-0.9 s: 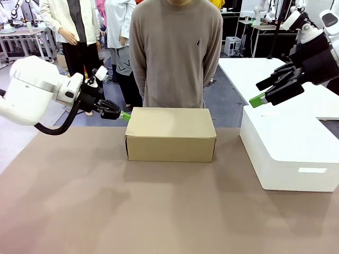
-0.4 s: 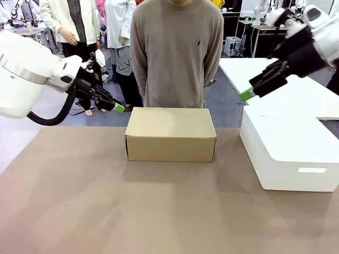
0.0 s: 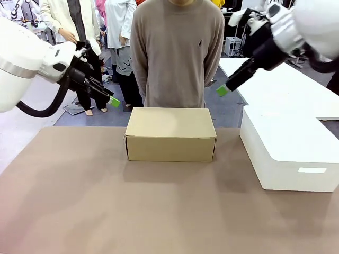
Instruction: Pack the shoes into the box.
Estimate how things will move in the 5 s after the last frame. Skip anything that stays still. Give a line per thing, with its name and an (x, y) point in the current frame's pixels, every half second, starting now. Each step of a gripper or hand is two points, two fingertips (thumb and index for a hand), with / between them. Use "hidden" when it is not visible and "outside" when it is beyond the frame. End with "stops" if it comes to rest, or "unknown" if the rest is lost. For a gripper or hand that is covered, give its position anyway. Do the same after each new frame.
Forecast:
robot's left gripper: (118, 103)/(113, 95) (114, 105)/(106, 97) (114, 105)/(107, 96) (113, 95)/(100, 88) (104, 99)/(89, 90) (99, 94)/(88, 84) stops
robot's right gripper: (230, 81)/(218, 93) (216, 85)/(204, 96) (219, 82)/(207, 93) (210, 86)/(199, 92) (191, 90)/(189, 91) (186, 98)/(186, 98) (184, 102)/(184, 102) (182, 103)/(182, 103) (175, 110)/(175, 110) (174, 116)/(174, 116) (175, 106)/(175, 106)

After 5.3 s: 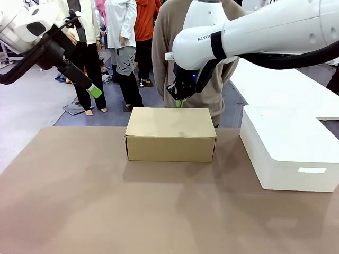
brown cardboard shoe box: (171, 134) (171, 134) (171, 134) (171, 134) (176, 126) (206, 83) (235, 41) hidden (286, 91) stops
hand on the left: outside outside outside (125, 125)/(124, 128) (116, 101)/(120, 106) (151, 66)/(159, 76) (185, 32)/(198, 47) outside (273, 93)/(281, 101) outside outside
robot's right gripper: (179, 106)/(179, 106) (192, 106)/(192, 106) (219, 108)/(209, 112) (239, 109)/(218, 116) (247, 114)/(223, 120) stops

